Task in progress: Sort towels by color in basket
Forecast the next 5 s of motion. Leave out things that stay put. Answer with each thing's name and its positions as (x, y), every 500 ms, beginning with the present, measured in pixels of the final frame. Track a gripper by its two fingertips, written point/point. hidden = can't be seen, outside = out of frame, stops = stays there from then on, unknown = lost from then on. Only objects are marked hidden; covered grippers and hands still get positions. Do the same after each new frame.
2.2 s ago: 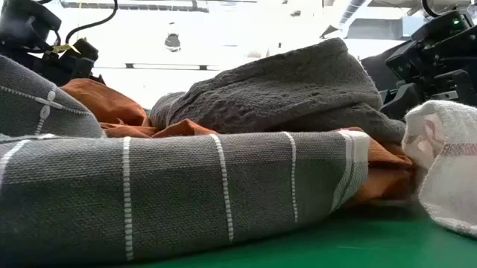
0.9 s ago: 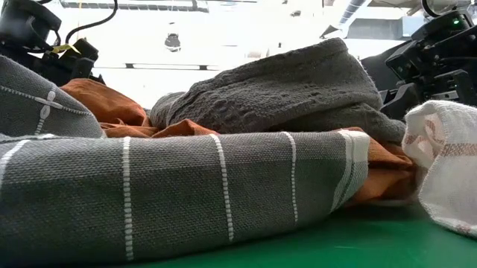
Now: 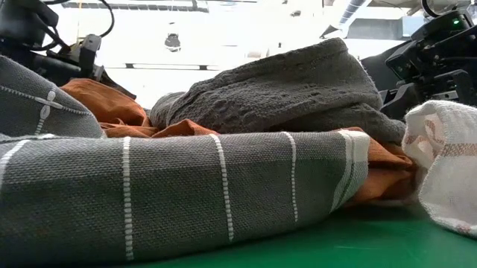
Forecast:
dark gray textured towel: (279, 100) (279, 100) (279, 100) (279, 100) (279, 100) (279, 100) (257, 86) (201, 48) (108, 45) (117, 37) (198, 19)
orange towel: (287, 158) (287, 158) (287, 158) (287, 158) (287, 158) (287, 158) (276, 146) (248, 117) (268, 130) stops
robot's left gripper: (135, 100)/(136, 99) (138, 87)/(138, 85) (147, 9)/(147, 7) (174, 15)/(175, 3) (182, 81)/(184, 73) (198, 132)/(197, 129) (199, 89)/(199, 89) outside outside outside outside
robot's right gripper: (361, 117)/(356, 118) (358, 112)/(353, 113) (335, 17)/(332, 28) outside (340, 16)/(339, 31) (393, 12)/(382, 42) (384, 6)/(376, 33) outside/(359, 25) outside/(349, 18) stops

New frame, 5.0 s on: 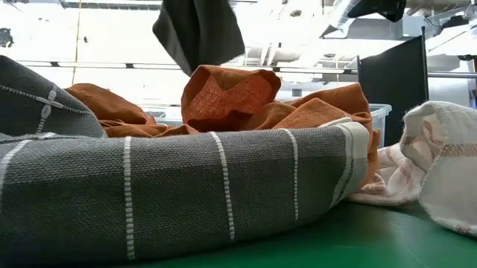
dark gray textured towel: (198, 19) (177, 47) (157, 74) (168, 74) (179, 74) (153, 81) (149, 97) (162, 97) (147, 109) (144, 117) (145, 123)
robot's left gripper: outside outside outside outside outside outside (181, 43)/(181, 43) (204, 33)/(204, 32) (157, 68)/(157, 68) (166, 100)/(166, 100) (148, 125)/(148, 125)
robot's right gripper: outside/(349, 16) outside/(346, 19) outside/(346, 20) outside/(342, 14) outside/(343, 13) outside/(343, 14) outside outside stops

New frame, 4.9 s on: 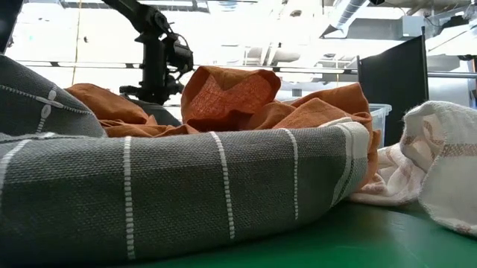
dark gray towel with tag: hidden hidden hidden hidden hidden hidden hidden hidden (186, 60) (158, 45) (149, 34)
robot's left gripper: (150, 120)/(150, 120) (149, 119)/(161, 119) (186, 76)/(195, 72) (212, 85)/(208, 80) (219, 123)/(214, 120) (227, 135)/(224, 134) (198, 147)/(198, 147) (212, 46)/(212, 46) outside outside outside
robot's right gripper: outside outside outside outside/(329, 7) outside/(332, 1) outside outside outside outside outside outside

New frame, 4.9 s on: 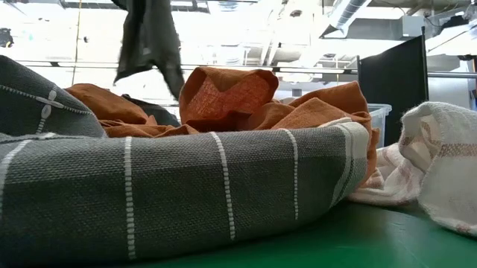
dark gray towel with tag: (149, 33) (151, 34) (165, 56) (159, 60) (152, 65) (144, 76) (151, 95) (155, 97) (150, 92) (150, 96) (149, 100)
robot's left gripper: outside outside outside (187, 28)/(187, 28) (130, 21)/(130, 21) (126, 33)/(126, 33) (134, 96)/(135, 96) (147, 94)/(160, 90) (159, 77)/(172, 72) (151, 126)/(162, 125) (146, 119)/(154, 118)

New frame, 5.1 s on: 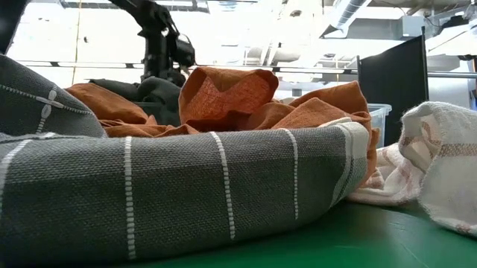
dark gray towel with tag: (149, 100) (149, 100) (149, 100) (148, 99) (144, 93) (138, 101) (139, 105) (140, 107) (141, 108) (143, 110) (144, 112)
robot's left gripper: (148, 111)/(156, 110) (163, 56)/(164, 49) (174, 72)/(168, 70) (172, 89)/(168, 90) (146, 69)/(146, 69) (136, 114)/(136, 114) (136, 114)/(143, 115) (120, 73)/(132, 69) (117, 97)/(124, 95) (126, 84)/(127, 84) (148, 109)/(148, 109)

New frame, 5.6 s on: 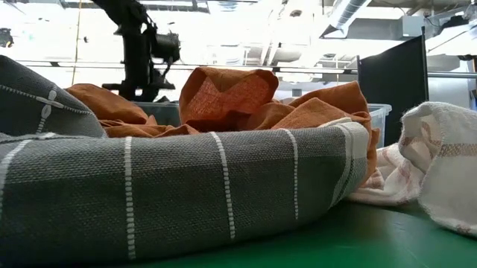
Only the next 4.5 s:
white towel with pink stripes: (425, 170) (425, 170) (425, 170) (425, 170) (425, 170) (414, 158) (390, 117) (367, 60) (380, 48) (388, 41)
robot's left gripper: (138, 116)/(144, 116) (153, 64)/(165, 57) (165, 34)/(173, 19) (162, 15)/outside (161, 14)/outside (164, 19)/(171, 2) (188, 4)/outside (207, 16)/outside outside (216, 3)/outside
robot's right gripper: outside outside (284, 26)/(278, 57) (275, 60)/(280, 78) (296, 93)/(289, 99) (309, 131)/(308, 131) outside outside outside outside

